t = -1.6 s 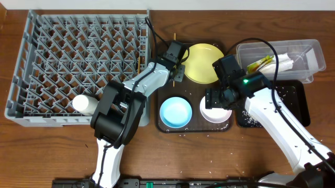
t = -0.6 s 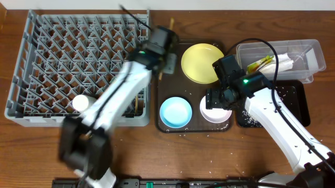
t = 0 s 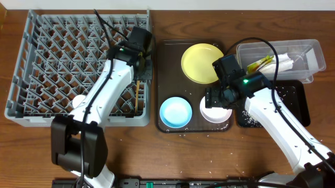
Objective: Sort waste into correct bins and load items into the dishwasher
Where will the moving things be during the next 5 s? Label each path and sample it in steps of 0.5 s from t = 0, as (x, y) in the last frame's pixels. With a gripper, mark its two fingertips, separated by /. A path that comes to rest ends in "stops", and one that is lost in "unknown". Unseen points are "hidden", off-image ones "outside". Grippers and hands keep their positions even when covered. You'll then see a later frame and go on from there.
pinkish white bowl: (216, 108) (216, 108) (216, 108) (216, 108) (216, 108) (216, 108) (216, 108) (216, 108) (215, 107) (212, 110) (174, 69)
robot's left gripper: (140, 71)/(141, 71) (139, 72)/(143, 72) (132, 67)/(146, 68) (107, 80)/(133, 82) (101, 86)/(132, 87) (130, 76)/(158, 82) (181, 87)/(198, 95) (199, 93)/(207, 98) (204, 99)/(207, 100) (202, 101)/(203, 102) (153, 55)/(154, 56)
robot's right gripper: (208, 101)/(230, 102) (208, 101)/(230, 102) (207, 99)/(230, 100) (198, 83)/(224, 83) (198, 90)/(214, 89) (216, 84)/(236, 89) (261, 76)/(284, 92) stops

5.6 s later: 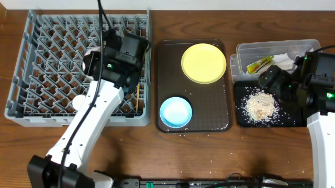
pinkish white bowl: (95, 62) (97, 73) (100, 74) (102, 75) (103, 73) (102, 73) (102, 75) (100, 75) (103, 74) (107, 78) (112, 81)
robot's left gripper: (87, 58)/(88, 58) (89, 69)/(89, 69) (91, 70)/(92, 70) (93, 70)/(94, 71) (94, 68)/(94, 68) (90, 69)/(91, 69) (91, 73)/(92, 73) (90, 72)/(90, 72) (92, 72)/(93, 72) (103, 74)/(105, 75) (106, 75)/(117, 79)

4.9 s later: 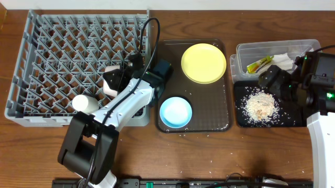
light blue bowl: (176, 112) (176, 112) (176, 112) (183, 110) (186, 109) (190, 108) (193, 110) (171, 83) (168, 66) (168, 63) (171, 70)
robot's left gripper: (105, 75)/(115, 78) (122, 80)/(136, 84) (171, 93)/(172, 93) (196, 108)/(197, 108) (192, 101)/(201, 104) (173, 102)/(181, 104) (182, 107)/(183, 107) (151, 73)/(152, 74) (123, 61)/(125, 62) (170, 53)/(171, 53) (171, 73)/(171, 74)

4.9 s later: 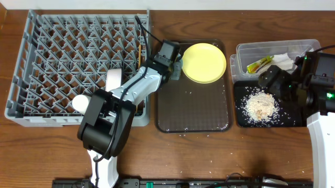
light blue bowl: (168, 63) (182, 95) (197, 103) (197, 103) (200, 108) (196, 101) (144, 78) hidden (66, 65) (69, 66) (72, 66)
robot's left gripper: (171, 67)/(172, 67) (193, 98)/(193, 98) (194, 84)/(204, 89) (178, 99)/(187, 103) (188, 103)/(189, 103) (184, 95)/(185, 95) (136, 70)/(137, 70) (60, 63)/(61, 63) (54, 61)/(55, 61) (59, 61)/(59, 61) (62, 62)/(63, 63)

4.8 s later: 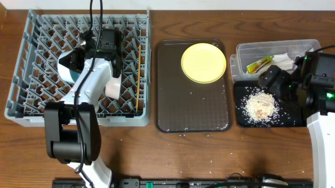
pinkish white bowl: (114, 84) (114, 84) (114, 84) (114, 84) (114, 84) (114, 84) (118, 85) (121, 85) stops
light blue bowl: (71, 66) (73, 65) (73, 64) (71, 63) (75, 63) (82, 65) hidden (94, 69) stops
yellow plate: (204, 63) (204, 63) (204, 63) (204, 63) (204, 63) (204, 63) (204, 63) (204, 63) (204, 63) (201, 68) (197, 74)
robot's left gripper: (61, 62)/(62, 63) (63, 61)/(64, 62) (64, 61)/(65, 61) (61, 61)/(62, 61) (64, 62)/(64, 63) (79, 57)/(87, 60) (86, 53)/(102, 55) (108, 67)/(123, 68) (174, 66)/(185, 67) (195, 66)/(198, 66) (189, 88)/(190, 88)

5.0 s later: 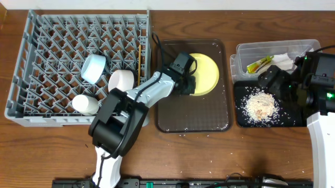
yellow plate: (197, 74) (192, 80) (191, 80) (196, 75) (203, 70) (196, 73) (170, 73) (126, 68) (83, 62) hidden hidden
robot's left gripper: (189, 88)/(190, 88) (197, 85)/(199, 85) (164, 81)/(183, 85) (143, 72)/(170, 74) (154, 67)/(178, 68) (172, 74)/(185, 76) (149, 72)/(151, 72) (78, 55)/(81, 56) (65, 55)/(68, 56) (61, 60)/(64, 60) (74, 51)/(77, 51)
robot's right gripper: (260, 77)/(282, 93) (218, 88)/(241, 96) (208, 88)/(218, 91) (213, 93)/(213, 93) (229, 70)/(229, 70) (213, 73)/(213, 73) (211, 76)/(220, 75) (221, 76)/(243, 81) stops

